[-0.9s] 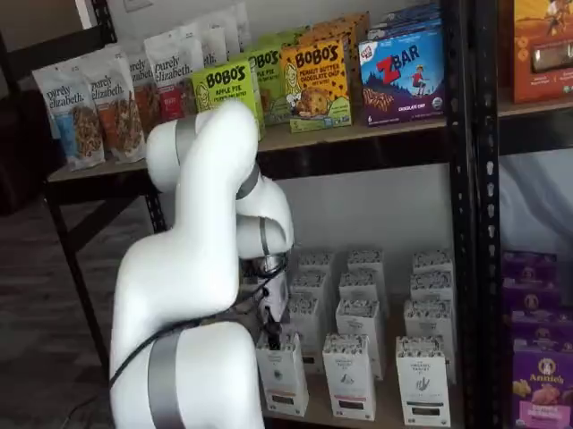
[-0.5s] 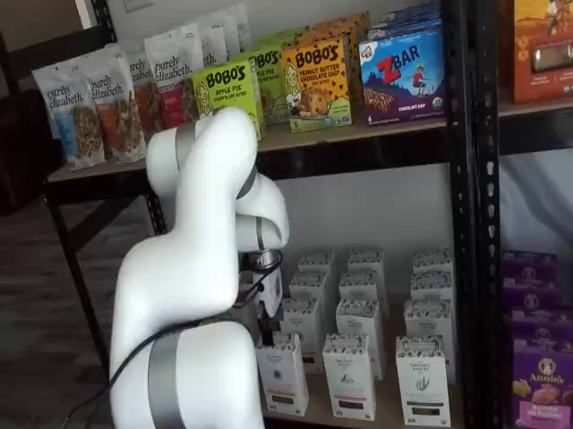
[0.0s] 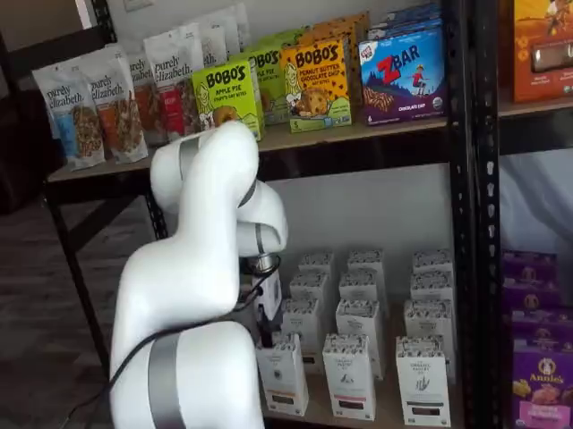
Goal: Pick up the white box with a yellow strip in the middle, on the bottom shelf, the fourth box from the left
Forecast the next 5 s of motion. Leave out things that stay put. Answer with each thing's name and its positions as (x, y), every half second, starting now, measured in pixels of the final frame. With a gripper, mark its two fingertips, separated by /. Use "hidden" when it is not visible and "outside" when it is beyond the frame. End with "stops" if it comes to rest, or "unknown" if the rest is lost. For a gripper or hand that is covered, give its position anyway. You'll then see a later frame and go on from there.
gripper: (267, 338)/(277, 316) (272, 340)/(280, 318) (276, 344)/(284, 322) (279, 348)/(287, 325) (279, 353)/(287, 330) (277, 357)/(285, 334) (276, 358)/(283, 339) (274, 357)/(279, 342) (273, 358)/(278, 344) (273, 360)/(278, 347) (266, 363)/(271, 349)

